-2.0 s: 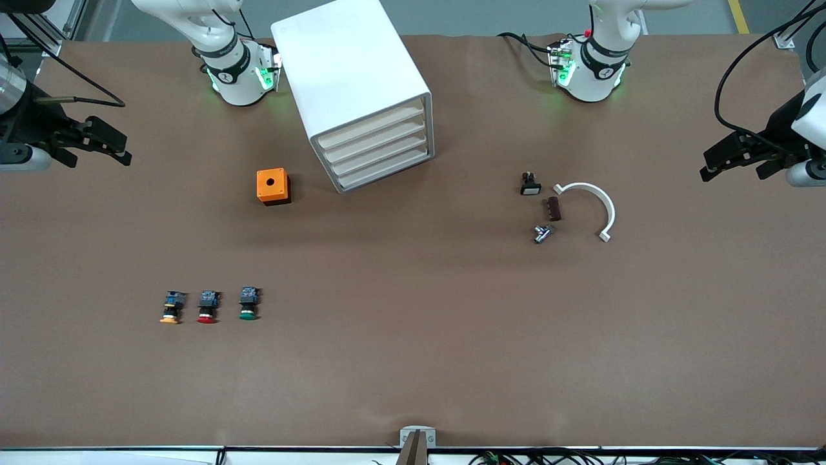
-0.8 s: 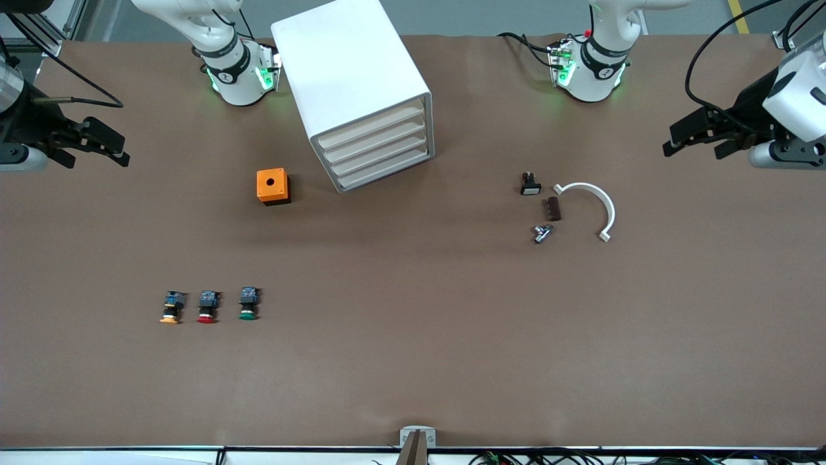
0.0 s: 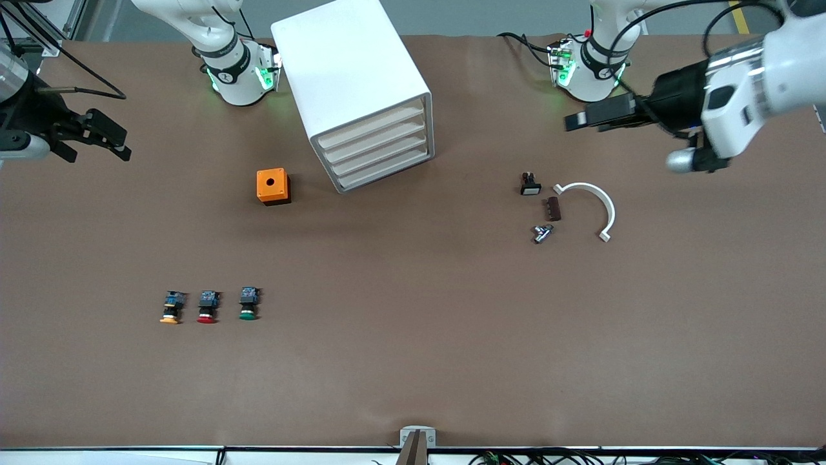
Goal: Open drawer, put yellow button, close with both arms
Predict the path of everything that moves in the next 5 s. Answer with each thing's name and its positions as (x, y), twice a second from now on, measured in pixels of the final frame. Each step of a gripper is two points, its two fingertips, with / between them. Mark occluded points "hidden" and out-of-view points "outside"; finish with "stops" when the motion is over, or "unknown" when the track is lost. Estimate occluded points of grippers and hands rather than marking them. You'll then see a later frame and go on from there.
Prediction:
white cabinet drawer: (355, 81) (355, 81) (355, 81) (355, 81) (355, 81) (355, 81) (355, 81) (355, 81) (355, 81) (355, 81) (363, 97)
robot's left gripper: (563, 126)/(592, 126) (482, 157)/(508, 135) (412, 195)/(433, 155) (399, 205)/(409, 164) (411, 183)/(413, 150) (410, 152)/(412, 125) (406, 140)/(406, 120) (400, 127)/(400, 114) (397, 112)/(397, 108) (397, 113)/(397, 109) (404, 125)/(404, 122)
robot's right gripper: (77, 158)/(127, 156) (70, 152)/(122, 151) (68, 153)/(120, 152) (70, 154)/(122, 153) (69, 154)/(121, 153) (68, 154)/(120, 153) (89, 202)/(135, 203) (111, 270)/(149, 273) (142, 300)/(176, 303) (154, 302)/(185, 305) (169, 300)/(181, 302)

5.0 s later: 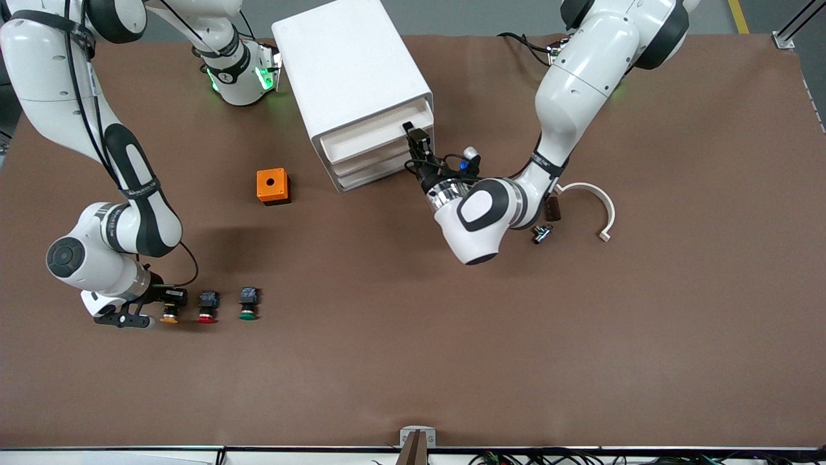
yellow push button: (172, 307) (173, 297) (220, 249) (268, 200) (326, 174) (367, 161) (386, 152) (399, 149) (404, 154) stops
white cabinet drawer: (364, 98) (374, 121) (378, 130) (382, 138) stops
robot's left gripper: (405, 127)/(405, 123) (417, 150)/(417, 146) (424, 163)/(424, 159) (431, 173)/(431, 166) (436, 197)/(444, 171) (430, 209)/(451, 175) (429, 220)/(456, 189) (430, 240)/(459, 213) (425, 243)/(457, 219) (421, 241)/(453, 218) (403, 228)/(437, 209)
robot's right gripper: (169, 300)/(181, 301) (172, 286)/(184, 288) (196, 230)/(208, 236) (278, 184)/(289, 193) (335, 164)/(344, 175) (374, 152)/(383, 162) (395, 144)/(402, 155) (407, 142)/(414, 152) (410, 138)/(427, 162) (352, 143)/(387, 166) (238, 175)/(283, 187)

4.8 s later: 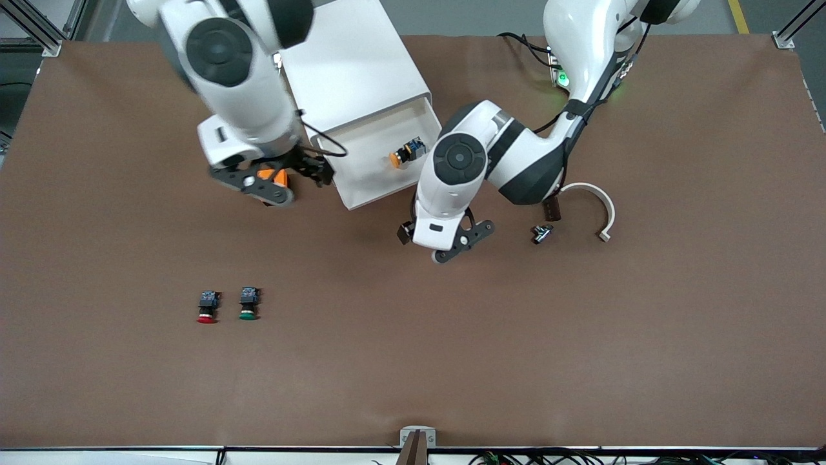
white cabinet drawer: (382, 138) (382, 138) (382, 138) (376, 126) (368, 109) (362, 95) (357, 86) stops
robot's left gripper: (411, 237)/(444, 216) (395, 216)/(429, 199) (384, 203)/(419, 187) (378, 189)/(413, 173) (370, 173)/(402, 157) (364, 161)/(395, 144) (360, 152)/(391, 134) (359, 151)/(389, 132) (357, 157)/(388, 138) (408, 182)/(443, 160) (540, 190)/(579, 171)
robot's right gripper: (279, 164)/(322, 181) (168, 195)/(216, 200) (92, 193)/(141, 194) (89, 194)/(138, 195) (82, 194)/(133, 196) (72, 181)/(124, 183) (57, 173)/(109, 176) (51, 172)/(103, 175) (59, 166)/(110, 169) stops

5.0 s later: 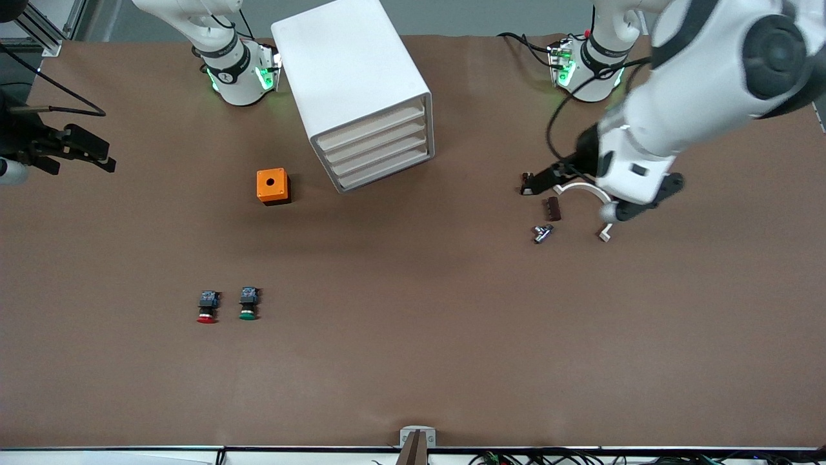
robot's left gripper: (530, 189)/(569, 169) (628, 209)/(665, 194) (651, 211)/(692, 199) (658, 213)/(701, 203) (659, 225)/(702, 215) (668, 217)/(710, 208) (676, 205)/(718, 196) (675, 201)/(718, 192) (687, 190)/(731, 181) (705, 177)/(753, 168) (704, 183)/(753, 175)

